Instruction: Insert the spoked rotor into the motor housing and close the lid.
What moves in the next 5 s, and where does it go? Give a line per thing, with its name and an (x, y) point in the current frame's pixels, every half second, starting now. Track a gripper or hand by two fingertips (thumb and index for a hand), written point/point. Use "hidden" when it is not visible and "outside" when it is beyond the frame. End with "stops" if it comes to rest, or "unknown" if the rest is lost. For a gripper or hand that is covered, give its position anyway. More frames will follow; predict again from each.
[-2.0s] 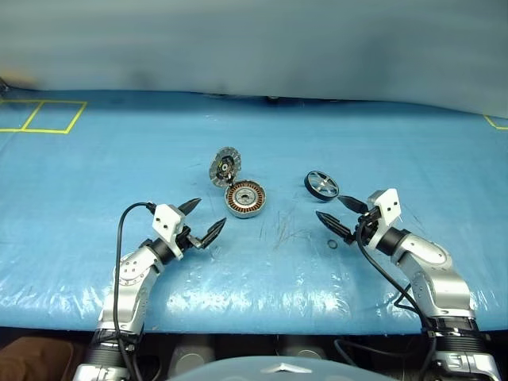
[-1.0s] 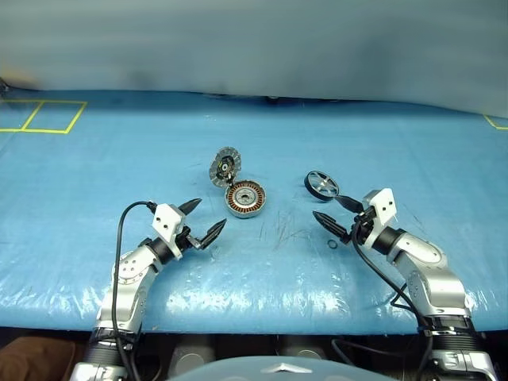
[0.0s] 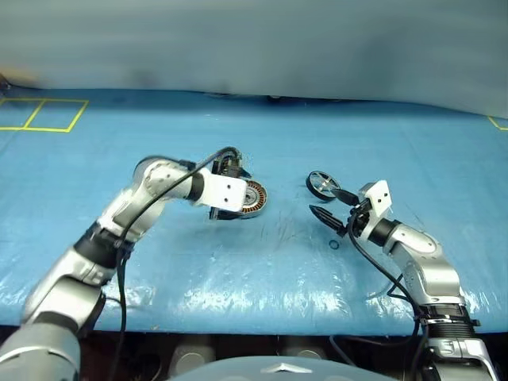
motor housing with copper windings: (245, 199) (245, 199) (245, 199) (245, 199) (245, 200) (245, 203) (246, 205) (252, 215) (256, 221) (260, 226) (262, 229)
round motor lid: (225, 167) (225, 167) (225, 167) (226, 166) (229, 165) (230, 167) (229, 169) (231, 180) (239, 184) (248, 188) (251, 190)
left gripper: (252, 176)/(248, 213) (260, 185)/(236, 210) (267, 193)/(237, 211) (266, 195)/(235, 212) (257, 193)/(229, 212) (251, 196)/(227, 217) (259, 197)/(233, 218) (268, 212)/(241, 235) (266, 218)/(244, 241) (264, 225)/(247, 247) (259, 226)/(251, 252)
right gripper: (309, 205)/(329, 190) (313, 205)/(335, 188) (313, 205)/(335, 187) (312, 206)/(333, 188) (309, 207)/(329, 189) (309, 207)/(328, 190) (307, 208)/(327, 191) (304, 212)/(326, 197) (305, 211)/(326, 197) (305, 210)/(327, 196) (310, 219)/(334, 206)

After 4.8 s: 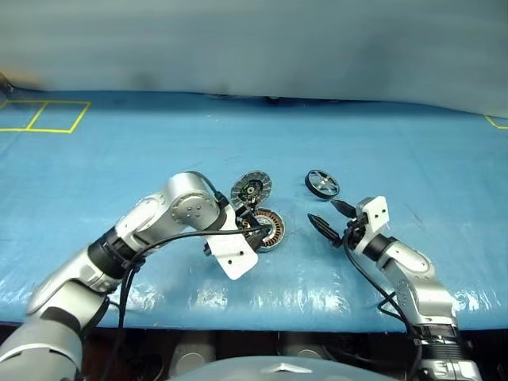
small dark washer: (333, 244) (331, 241) (331, 240) (330, 240) (304, 226) (272, 220) (259, 223) (257, 226) stops
left gripper: (262, 231)/(245, 252) (253, 220)/(259, 252) (244, 218)/(260, 254) (240, 220)/(256, 254) (237, 222)/(253, 256) (232, 226)/(249, 259) stops
right gripper: (307, 214)/(330, 200) (315, 228)/(339, 215) (320, 240)/(345, 227) (324, 240)/(337, 232) (301, 226)/(307, 221) (269, 222)/(275, 215) (256, 226)/(262, 217) (251, 229)/(258, 216) (249, 225)/(255, 213) (251, 221)/(253, 216) (251, 222)/(253, 219)

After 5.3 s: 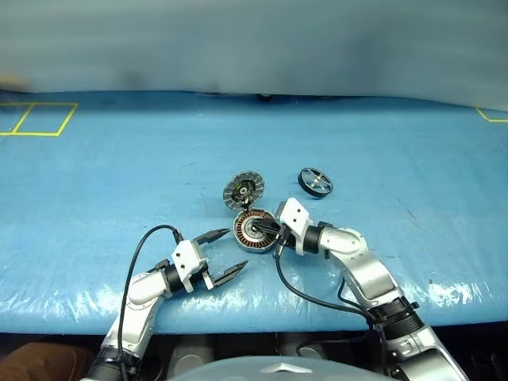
spoked rotor: (316, 183) (316, 183) (316, 183) (316, 183) (316, 183) (316, 183) (316, 183) (316, 183) (316, 183) (312, 185) (300, 193)
right gripper: (251, 223)/(253, 221) (248, 225)/(250, 222) (248, 227)/(251, 225) (249, 229)/(251, 225) (254, 229)/(256, 226) (254, 228)/(256, 225) (256, 221)/(258, 218) (270, 210)/(272, 207) (318, 182)/(322, 178) (312, 191)/(316, 187) (303, 200)/(307, 196)

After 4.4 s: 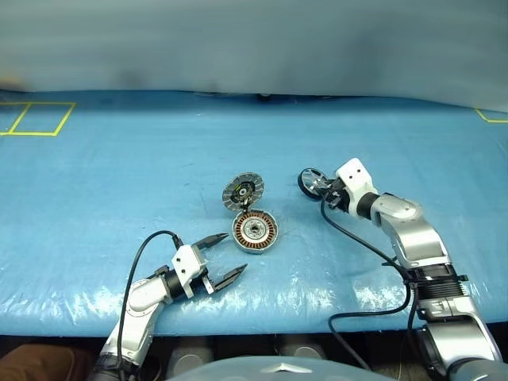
spoked rotor: (314, 183) (302, 191) (291, 199) (275, 213) (267, 219) (260, 225) (257, 227) (253, 228) stops
right gripper: (314, 189)/(318, 185) (305, 198)/(309, 194) (295, 207)/(299, 203) (281, 222)/(284, 218) (274, 226)/(277, 222) (267, 231)/(270, 227) (263, 227)/(268, 219) (259, 223)/(265, 210) (257, 226)/(261, 216) (260, 217)/(262, 215) (258, 193)/(260, 190)

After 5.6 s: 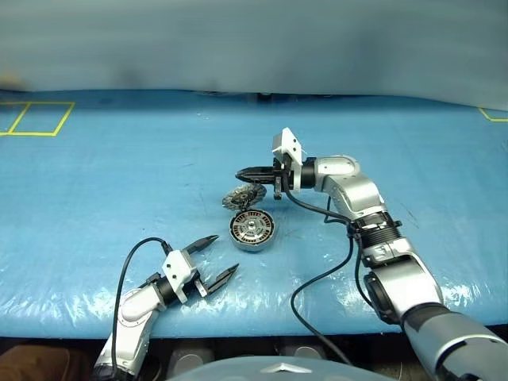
round motor lid: (244, 196) (255, 229) (253, 229) (255, 225) (253, 208) (249, 190) (249, 194) (251, 208) (252, 230) stops
right gripper: (235, 176)/(237, 173) (252, 224)/(254, 221) (243, 220)/(245, 217) (266, 205)/(273, 195) (279, 202)/(288, 192) (283, 189)/(291, 182) (278, 176)/(280, 174) (246, 196)/(248, 193) (252, 225)/(255, 221) (251, 221)/(257, 212) (246, 228)/(255, 211)
human hand: outside (504, 194)/(486, 184) (259, 163)/(252, 173) (237, 203)/(231, 205) (234, 207)/(235, 211) (295, 191)/(283, 195) (487, 278)/(483, 267) outside outside outside outside

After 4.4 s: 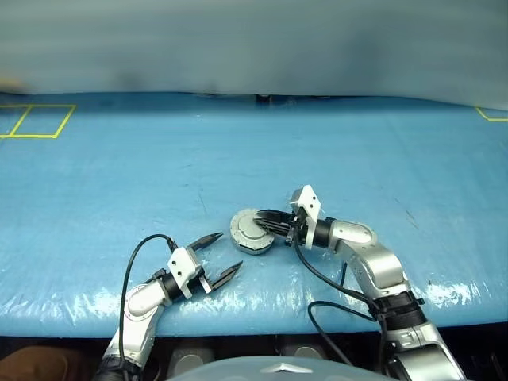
left gripper: (223, 233)/(243, 261) (223, 233)/(243, 261) (223, 233)/(243, 260) (223, 232)/(243, 260) (222, 232)/(242, 259) (223, 232)/(243, 259) (222, 234)/(243, 261) (223, 234)/(244, 261) (227, 232)/(244, 254) (234, 229)/(244, 241) (241, 225)/(244, 229)
right gripper: (252, 220)/(257, 212) (247, 227)/(255, 211) (242, 234)/(254, 210) (240, 237)/(251, 211) (240, 238)/(251, 212) (242, 236)/(253, 211) (239, 235)/(250, 210) (240, 236)/(250, 210) (241, 237)/(252, 210) stops

